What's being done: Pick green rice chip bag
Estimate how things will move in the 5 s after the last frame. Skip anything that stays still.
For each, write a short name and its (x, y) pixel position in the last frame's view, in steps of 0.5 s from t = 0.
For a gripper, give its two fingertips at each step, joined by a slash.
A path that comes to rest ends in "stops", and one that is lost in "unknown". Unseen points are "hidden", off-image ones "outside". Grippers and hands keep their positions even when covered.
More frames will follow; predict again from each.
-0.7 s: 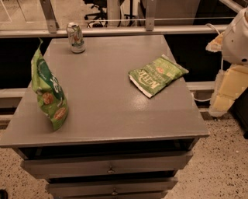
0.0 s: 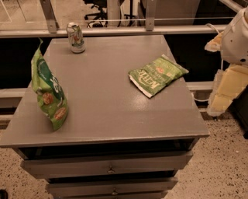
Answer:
green rice chip bag: (49, 90) (49, 90) (49, 90) (49, 90) (49, 90) (49, 90) (49, 90) (47, 88) (40, 82) (47, 79) (61, 65)
robot gripper: (212, 113)/(206, 47) (179, 114)/(174, 54) (154, 114)/(152, 58) (134, 113)/(135, 61) (120, 111)/(124, 61) (89, 107)/(97, 59) (70, 107)/(79, 61) (57, 106)/(65, 66) (45, 101)/(49, 77) (52, 93)/(57, 75) (66, 79)/(71, 62)

